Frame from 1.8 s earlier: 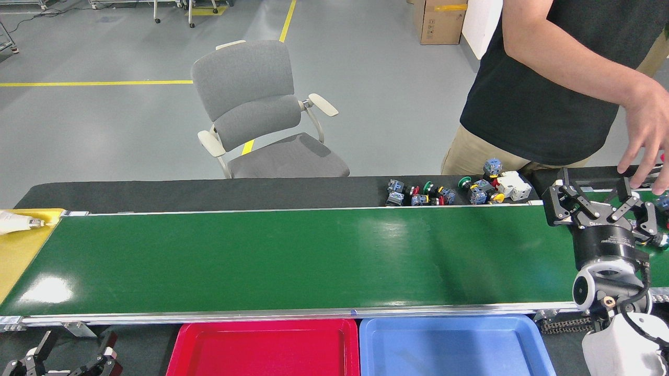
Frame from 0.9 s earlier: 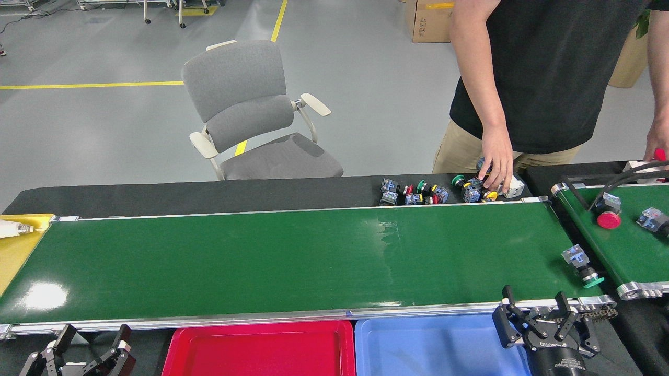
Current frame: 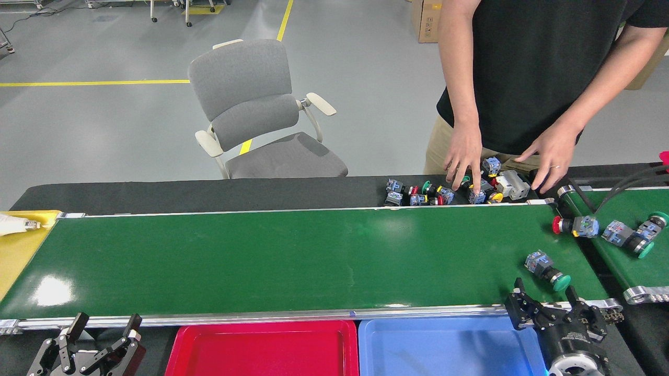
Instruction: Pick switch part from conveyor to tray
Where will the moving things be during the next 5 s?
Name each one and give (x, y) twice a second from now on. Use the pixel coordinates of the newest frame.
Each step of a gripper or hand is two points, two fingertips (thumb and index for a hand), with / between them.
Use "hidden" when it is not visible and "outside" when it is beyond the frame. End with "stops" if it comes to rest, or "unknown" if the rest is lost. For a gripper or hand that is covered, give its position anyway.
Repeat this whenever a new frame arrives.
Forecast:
green push-button switch: (547, 270) (533, 270) (467, 273) (322, 368) hidden hidden hidden hidden hidden hidden hidden
red push-button switch: (576, 226) (542, 250) (517, 251) (499, 253) (472, 252) (455, 253) (433, 254) (393, 247) (353, 251) (312, 255) (275, 260)
green push-button switch: (628, 239) (585, 263) (552, 267) (533, 268) (505, 267) (486, 269) (464, 269) (423, 253) (386, 253) (311, 319) hidden
green push-button switch: (652, 226) (624, 231) (549, 238) (530, 235) (503, 233) (488, 235) (468, 237) (449, 237) (427, 237) (401, 237) (368, 236)
white circuit breaker: (512, 185) (533, 167) (658, 226) (639, 230) (608, 228) (590, 240) (572, 248) (552, 250) (529, 250) (504, 249) (469, 244)
white circuit breaker: hidden (534, 164) (612, 133) (598, 156) hidden hidden hidden (656, 243) (637, 242) (589, 257) (542, 267)
red push-button switch: (491, 167) (492, 169) (524, 153) hidden (666, 238) (657, 244) (636, 251) (603, 272) (575, 273) (547, 271) (511, 266)
green push-button switch: (474, 184) (478, 185) (478, 185) (481, 186) (475, 185) (481, 187) (623, 146) hidden (667, 243) (645, 238) (578, 225)
yellow push-button switch: (485, 196) (489, 197) (489, 197) (493, 198) (487, 197) (500, 196) (596, 158) hidden hidden hidden hidden
green push-button switch: (437, 191) (442, 191) (442, 191) (445, 192) (440, 191) (445, 193) (448, 193) (452, 194) (451, 194) (474, 172) hidden
red push-button switch: (426, 200) (431, 201) (431, 201) (434, 202) (429, 201) (434, 201) (437, 202) (441, 202) (440, 203) (470, 190) hidden
red push-button switch: (401, 187) (406, 188) (406, 188) (409, 189) (403, 188) (408, 189) (411, 189) (415, 190) (415, 190) (428, 180) hidden
human hand on the left: (477, 191)/(456, 189) (504, 165)/(498, 173) (527, 151)/(521, 161) (663, 172)/(657, 191) (477, 159)/(468, 167) (495, 172)/(483, 194) (599, 147)/(591, 167) (584, 151)/(578, 164) (448, 167)/(438, 179) (438, 169)/(423, 176) (573, 145)/(556, 168)
human hand on the right: (516, 160)/(533, 188) (525, 150)/(541, 180) (599, 121)/(593, 145) (587, 141)/(614, 162) outside (509, 181)/(518, 202) (634, 145)/(641, 161) outside (486, 167)/(484, 183) (476, 162)/(479, 178) outside
robot's left gripper: (88, 317)/(137, 319) (92, 306)/(141, 308) (92, 305)/(141, 307) (94, 304)/(142, 305) (88, 308)/(137, 308) (85, 304)/(134, 305) (85, 298)/(134, 300) (86, 293)/(134, 295) (86, 295)/(134, 296) (84, 297)/(132, 298) (138, 276)/(182, 284)
robot's right gripper: (568, 290)/(521, 283) (544, 274)/(533, 273) (479, 267)/(472, 269) (351, 319)/(327, 358) (483, 300)/(443, 308) (534, 287)/(489, 286) (473, 270)/(433, 278) (426, 250)/(389, 259) (385, 255)/(383, 256) (328, 301)/(306, 323) (367, 288)/(332, 317)

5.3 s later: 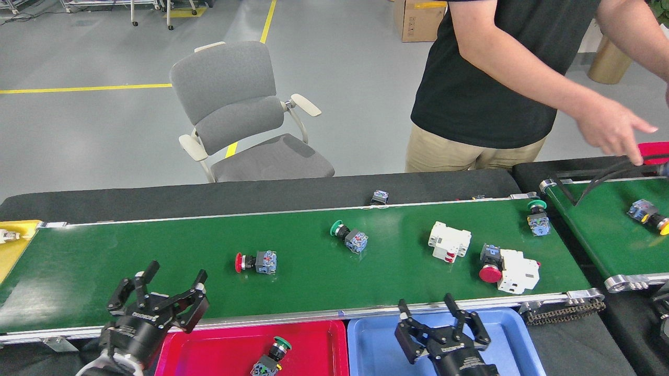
red push-button switch: (256, 262) (233, 262) (216, 263) (208, 262) (233, 320) hidden hidden hidden hidden hidden hidden
green push-button switch: (349, 236) (328, 237) (309, 238) (288, 239) (269, 241) (245, 243) (216, 245) (183, 251) (173, 247) (146, 250) (179, 270)
white circuit breaker: (450, 241) (428, 243) (408, 244) (388, 245) (368, 247) (345, 249) (317, 251) (284, 254) (273, 253) (247, 255) (235, 254)
white circuit breaker: (517, 272) (495, 275) (483, 267) (475, 255) (458, 254) (435, 256) (405, 256) (373, 256) (360, 257) (334, 259) (321, 260)
red push-button switch: (490, 263) (467, 265) (451, 255) (430, 257) (415, 260) hidden hidden hidden hidden hidden hidden
green push-button switch: (537, 217) (520, 221) (502, 223) (483, 223) (466, 226) (444, 227) (416, 227) (384, 227) (374, 229) (349, 230) (339, 231)
yellow push-button switch: (649, 216) (623, 221) (598, 223) (550, 241) (524, 249) (502, 250) (473, 249) (441, 247) (424, 249) (390, 251) (311, 341)
green push-button switch: hidden (650, 198) (626, 200) (604, 203) (593, 213) (572, 226) (537, 237) (501, 233) (493, 237) (467, 237) (457, 241)
red push-button switch: hidden (659, 227) (639, 230) (609, 231) (546, 232) (513, 232) (485, 231) (452, 229) (441, 232) (417, 232) (406, 235)
red push-button switch: hidden hidden hidden (662, 216) (647, 218) (616, 220) (573, 220) (541, 224) (535, 234) (510, 233) (501, 239)
red push-button switch: (379, 197) (382, 197) (391, 197) (500, 153) (626, 129) hidden (667, 250) (641, 246) (620, 255) (578, 284) (566, 339)
red push-button switch: hidden hidden hidden hidden hidden hidden (475, 194) (593, 126) (632, 192) (602, 192) (607, 209)
human hand on the left: (656, 129)/(640, 164) (406, 160)/(395, 164) (402, 199)/(386, 198) (500, 141)/(493, 158) (520, 143)/(514, 158) (495, 168)/(488, 179) (469, 190)/(460, 198) (586, 110)/(571, 130) (423, 158)/(414, 165) (441, 159)/(434, 166) (457, 158)/(449, 167)
human hand on the right: outside (527, 161)/(536, 163) (535, 151)/(537, 157) (534, 138)/(537, 147) (619, 119)/(632, 131) (615, 127)/(617, 142) (535, 137)/(537, 143) (523, 139)/(526, 144) (548, 151)/(550, 154) (531, 148)/(528, 159) (554, 152)/(547, 162)
robot's left gripper: (165, 265)/(208, 274) (197, 264)/(237, 271) (197, 263)/(236, 268) (190, 258)/(229, 259) (214, 281)/(236, 288) (210, 343)/(247, 367) (115, 332)/(163, 337) (166, 268)/(209, 268) (157, 252)/(198, 248) (146, 248)/(158, 245) (176, 260)/(179, 260)
robot's right gripper: (452, 298)/(409, 303) (466, 282)/(422, 282) (463, 272)/(419, 271) (455, 261)/(421, 260) (422, 252)/(419, 252) (357, 313)/(323, 347) (401, 302)/(361, 319) (470, 278)/(425, 279) (433, 244)/(407, 245) (393, 247)/(387, 248) (322, 310)/(291, 349)

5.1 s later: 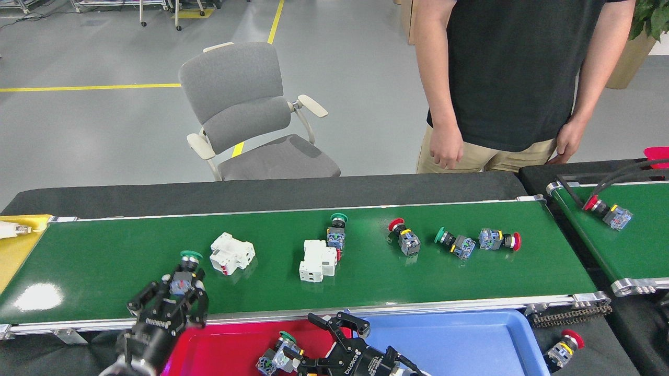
green push-button switch: (276, 353) (274, 353) (277, 351) (281, 348) (284, 345) (272, 349) (261, 352) (261, 353) (264, 353) (273, 350) (292, 343)
green push-button switch: (186, 274) (263, 370) (264, 373) (267, 372) (270, 370) (259, 372) (253, 374) (257, 374) (260, 375) (267, 374) (279, 369)
white circuit breaker: (232, 254) (204, 258) (187, 258) (169, 256) (155, 248) (119, 252) (97, 257) (176, 268) (314, 310) (394, 352) (411, 356)
white circuit breaker: (318, 260) (292, 263) (272, 264) (252, 263) (235, 262) (196, 269) (169, 276) (157, 278) (137, 280) (129, 274) (132, 258)
green push-button switch: (337, 231) (311, 234) (294, 235) (276, 234) (260, 233) (223, 239) (192, 245) (173, 246) (155, 246) (148, 241) (154, 229)
yellow push-button switch: (294, 360) (304, 374) (306, 373) (309, 372) (311, 370) (300, 371) (291, 372) hidden hidden hidden (327, 375)
green push-button switch: (455, 242) (431, 245) (414, 246) (395, 247) (375, 246) (344, 251) (312, 300) (295, 351) (297, 353) (306, 351) (323, 348)
red push-button switch: (403, 236) (380, 238) (362, 239) (343, 239) (326, 239) (290, 242) (259, 246) (241, 247) (222, 249) (214, 247) (215, 238)
red push-button switch: (500, 240) (476, 242) (459, 243) (440, 243) (419, 241) (385, 234) (358, 230) (342, 232) (325, 234) (316, 234) (315, 232)
red push-button switch: (563, 351) (580, 362) hidden (640, 237) (602, 247) (538, 246) (501, 242) (486, 245) (470, 249) (462, 255) (464, 263)
red push-button switch: (608, 212) (600, 222) (572, 232) (532, 244) (515, 247) (475, 241) (444, 238) (428, 241) (412, 244) (403, 248) (402, 252)
human hand on the left: (460, 158)/(452, 167) (567, 365)/(594, 369) (576, 179)/(569, 190) (432, 100)/(423, 106) (462, 47)/(467, 60) outside outside (368, 8)/(374, 23) outside outside outside
human hand on the right: (559, 153)/(551, 163) (556, 127)/(555, 134) outside (562, 162)/(570, 166) outside outside outside outside outside outside outside
robot's left gripper: (193, 271)/(197, 271) (223, 341)/(261, 365) (146, 312)/(194, 314) (142, 264)/(185, 259) (140, 255)/(180, 247) (117, 256)/(154, 244) (75, 271)/(89, 266) (167, 250)/(171, 250) (366, 320)/(399, 350) (359, 319)/(403, 352) (134, 295)/(181, 299)
robot's right gripper: (318, 314)/(288, 355) (461, 314)/(420, 321) (492, 290)/(447, 293) (435, 247)/(396, 260) (382, 239)/(359, 248) (353, 238)/(351, 240) (301, 298)/(272, 339) (419, 244)/(383, 263) (531, 262)/(487, 263) (525, 269)/(481, 269) (477, 269)/(458, 270)

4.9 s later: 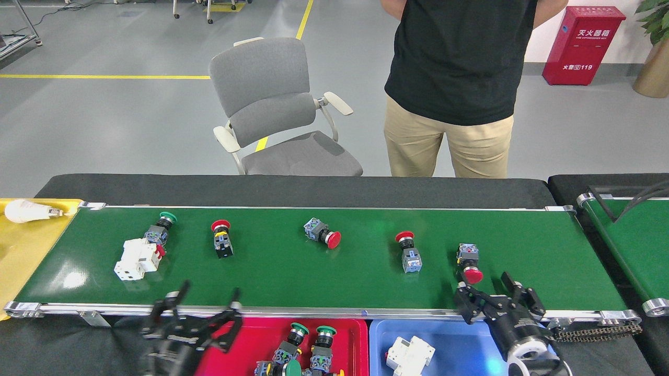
green push-button switch: (291, 344) (288, 344) (276, 348) (248, 352) (246, 354) (259, 350) (264, 349) (259, 350) (246, 354) (241, 357) (262, 349)
white circuit breaker: (410, 356) (407, 356) (397, 357) (383, 354) (382, 351) (396, 355) (401, 356) (396, 355) (383, 352) (378, 351) (398, 354)
white circuit breaker: (138, 259) (109, 262) (70, 272) (25, 288) (5, 293) (7, 280) (3, 279) (1, 282) hidden hidden (6, 278)
green push-button switch: (160, 230) (132, 232) (94, 241) (53, 254) (20, 263) (22, 252) (5, 254) (1, 260) hidden hidden (12, 251)
green push-button switch: (322, 349) (320, 348) (310, 350) (307, 351) (309, 351) (322, 350) (328, 350) (323, 350) (310, 351) (305, 352) (325, 350)
red push-button switch: (222, 238) (194, 240) (158, 246) (119, 256) (128, 266) (243, 344) (272, 375) hidden hidden hidden (280, 373)
red push-button switch: (322, 233) (294, 233) (260, 236) (224, 242) (197, 247) (192, 242) (179, 239) (154, 244) (105, 256) (91, 258) (182, 263)
red push-button switch: (469, 263) (421, 276) (336, 306) (272, 350) (274, 354) (287, 351) (293, 351) (289, 351) (274, 354) (269, 355) (290, 349)
red push-button switch: (409, 252) (379, 251) (345, 251) (308, 253) (283, 257) (276, 256) (260, 256) (233, 258) (187, 266) (157, 272) (176, 257)
robot's left gripper: (167, 287)/(214, 294) (148, 291)/(192, 297) (139, 265)/(181, 263) (110, 263)/(131, 257) (133, 268)/(142, 267) (227, 329)/(266, 352) (128, 306)/(176, 306) (127, 258)/(171, 252) (93, 267)/(137, 255) (79, 257)/(94, 252) (166, 251)/(175, 252)
robot's right gripper: (495, 272)/(460, 272) (449, 263)/(444, 264) (348, 302)/(322, 339) (394, 272)/(364, 299) (496, 289)/(462, 299) (565, 279)/(520, 278) (576, 295)/(527, 294) (564, 294)/(516, 295) (541, 287)/(495, 292) (523, 281)/(479, 288) (548, 279)/(503, 283)

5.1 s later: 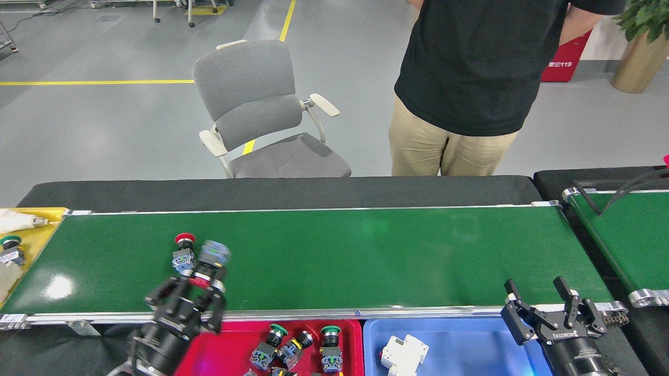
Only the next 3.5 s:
green push-button switch: (269, 347) (279, 344) (273, 345) (266, 348) (247, 354) (241, 357) (256, 351) (263, 350)
white circuit breaker: (405, 355) (411, 357) (408, 357) (402, 356) (384, 353) (378, 352) (392, 354) (395, 355)
green push-button switch: (12, 251) (28, 241) (24, 244) (17, 248) hidden hidden hidden (1, 261)
green push-button switch: (331, 349) (342, 349) (344, 350) (337, 350) (319, 351) (313, 351) (326, 350) (329, 351)
red push-button switch: (208, 264) (316, 334) (326, 348) (319, 350) (301, 353) (295, 354) (309, 351) (314, 352)
red push-button switch: (296, 348) (304, 346) (301, 347) (294, 349) (276, 354) (270, 355) (284, 352) (287, 352)
red push-button switch: (184, 253) (175, 249) (150, 250) (117, 255) (66, 272) (73, 278) (158, 298) (225, 353)
robot's left gripper: (217, 267)/(231, 273) (247, 295)/(283, 321) (90, 299)/(137, 301) (71, 278)/(117, 277) (46, 279)/(90, 271) (61, 274)/(66, 273) (179, 316)/(212, 339) (114, 320)/(159, 330)
robot's right gripper: (558, 280)/(512, 282) (571, 296)/(523, 298) (568, 298)/(521, 300) (551, 299)/(506, 302) (529, 294)/(485, 300) (509, 284)/(467, 294) (543, 287)/(498, 292) (542, 294)/(497, 298)

